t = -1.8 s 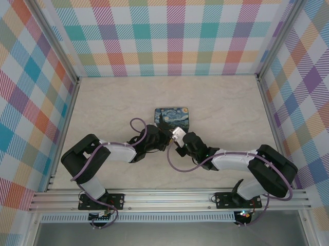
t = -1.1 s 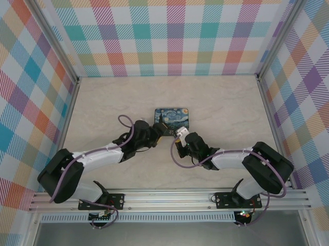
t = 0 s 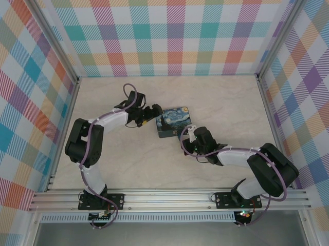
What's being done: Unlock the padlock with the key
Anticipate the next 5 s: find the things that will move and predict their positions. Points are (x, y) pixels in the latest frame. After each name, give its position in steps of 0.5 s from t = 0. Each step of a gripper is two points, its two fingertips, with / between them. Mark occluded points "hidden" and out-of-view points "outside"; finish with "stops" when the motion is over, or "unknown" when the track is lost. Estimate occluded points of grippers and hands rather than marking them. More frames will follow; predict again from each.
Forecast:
small blue padlock: (179, 136) (181, 136) (183, 137) (183, 138) (180, 139) (180, 139) (179, 139) (178, 140) (175, 140) stops
small silver key: hidden hidden (185, 141) (185, 142) (180, 144) (179, 145) (179, 145) (179, 145) (172, 143) stops
robot's left gripper: (148, 121)/(161, 113) (147, 124)/(160, 117) (143, 131)/(157, 123) (143, 131)/(156, 123) (142, 132)/(156, 124) (144, 133)/(158, 125) stops
robot's right gripper: (181, 142)/(182, 142) (183, 142)/(183, 142) (185, 142)/(186, 142) (185, 144)/(185, 144) (186, 146)/(189, 146) (181, 140)/(188, 140) (176, 139)/(184, 138) (174, 135)/(180, 135) (174, 135)/(178, 136) (176, 136)/(178, 136) (177, 137)/(178, 137)

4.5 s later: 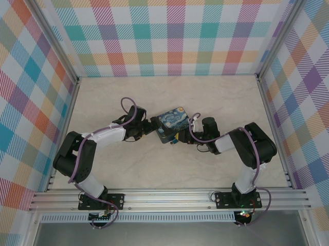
small blue padlock: (175, 140) (175, 141) (176, 142) (178, 140) (180, 138) (184, 136) (191, 140) (192, 156) (185, 160) (180, 162) (179, 161)
small silver key: (172, 143) (172, 146) (174, 147) (176, 145) (178, 143) (181, 140) (189, 145) (191, 161) (184, 166) (180, 167) (179, 166)
robot's left gripper: (144, 133)/(158, 126) (144, 133)/(158, 126) (143, 134)/(158, 126) (144, 134)/(158, 127) (143, 134)/(157, 127) (143, 135)/(157, 127) (137, 133)/(151, 125) (131, 126)/(146, 119) (116, 120)/(132, 113) (113, 125)/(130, 118) (109, 124)/(127, 117)
robot's right gripper: (176, 136)/(178, 136) (177, 137)/(178, 137) (178, 137)/(178, 137) (182, 136)/(182, 136) (182, 133)/(183, 133) (187, 132)/(187, 132) (193, 135)/(193, 135) (193, 151)/(193, 151) (181, 157)/(182, 157) (178, 156)/(179, 156) (180, 145)/(186, 144)

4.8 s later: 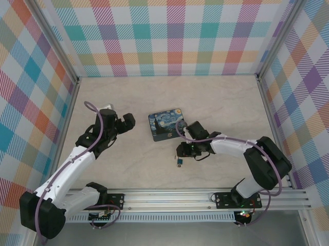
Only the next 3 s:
robot's left gripper: (112, 124)/(129, 118) (100, 121)/(118, 113) (88, 122)/(108, 114) (91, 130)/(110, 124) (98, 127)/(117, 124) (105, 125)/(124, 124) (106, 124)/(124, 124)
robot's right gripper: (178, 154)/(182, 154) (194, 126)/(204, 124) (219, 125)/(238, 126) (218, 129)/(236, 130) (216, 122)/(233, 121) (217, 117)/(233, 117) (217, 117)/(233, 117)

